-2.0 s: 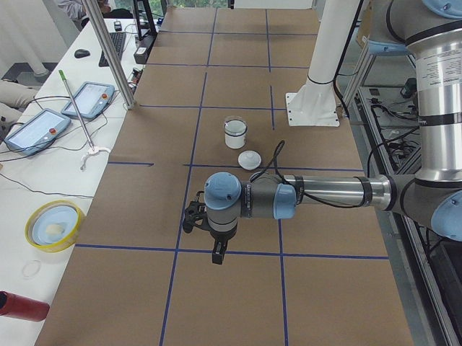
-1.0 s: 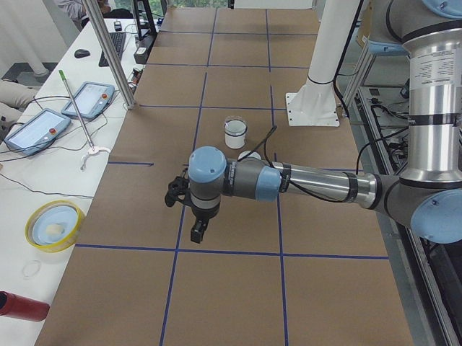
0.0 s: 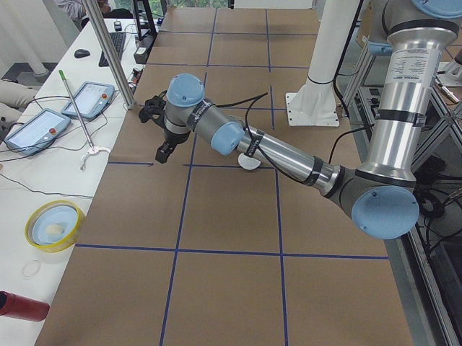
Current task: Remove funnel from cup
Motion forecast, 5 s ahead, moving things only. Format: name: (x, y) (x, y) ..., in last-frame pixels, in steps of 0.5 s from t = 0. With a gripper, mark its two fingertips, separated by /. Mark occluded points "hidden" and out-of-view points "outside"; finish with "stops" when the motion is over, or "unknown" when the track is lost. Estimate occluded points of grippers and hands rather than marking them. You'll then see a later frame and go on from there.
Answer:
clear glass funnel: hidden (235, 126) (235, 126) (235, 125) (235, 119) (235, 113) (227, 109) (197, 113) (173, 117) (172, 120) (172, 122)
black robot gripper: (159, 162)/(161, 160) (195, 133)/(197, 132) (217, 126)/(218, 124) (236, 119)/(237, 117) (235, 112)/(236, 110) (234, 105)/(235, 103) (225, 101)/(226, 99) (193, 103)/(194, 102) (167, 106)/(170, 105) (167, 111)/(172, 112) (167, 116)/(175, 118)

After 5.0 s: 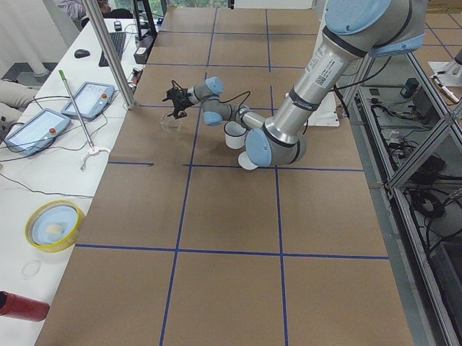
round white lid: (249, 160) (249, 160) (249, 160) (249, 160) (249, 160) (249, 160) (249, 160) (249, 160) (247, 157) (244, 144) (241, 123)
black robot gripper: (167, 117)/(175, 119) (188, 123)/(194, 124) (208, 130)/(212, 129) (225, 144)/(228, 142) (241, 160)/(243, 158) (246, 161)/(247, 159) (249, 161)/(250, 159) (249, 160)/(250, 158) (247, 157)/(248, 155) (244, 144)/(245, 142) (241, 123)/(241, 121)

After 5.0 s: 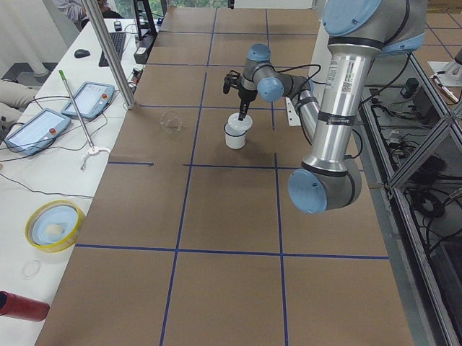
black robot gripper: (240, 121)/(241, 119) (237, 121)/(238, 119) (234, 122)/(234, 119) (232, 123)/(233, 120) (233, 124)/(234, 122) (234, 125)/(235, 123) (235, 125)/(236, 123) (235, 125)/(236, 123) (235, 126)/(236, 123) (235, 128)/(235, 125) (224, 157)/(225, 154)

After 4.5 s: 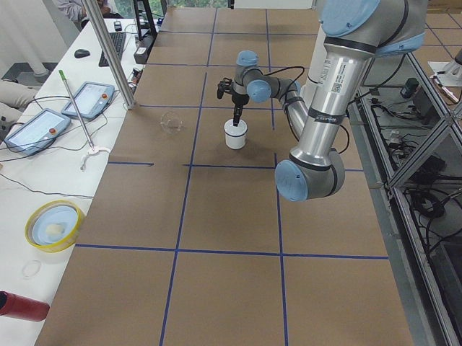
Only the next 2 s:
black robot gripper: (235, 126)/(236, 123) (225, 154)/(226, 152) (215, 183)/(215, 180) (207, 213)/(208, 210) (214, 243)/(215, 240)

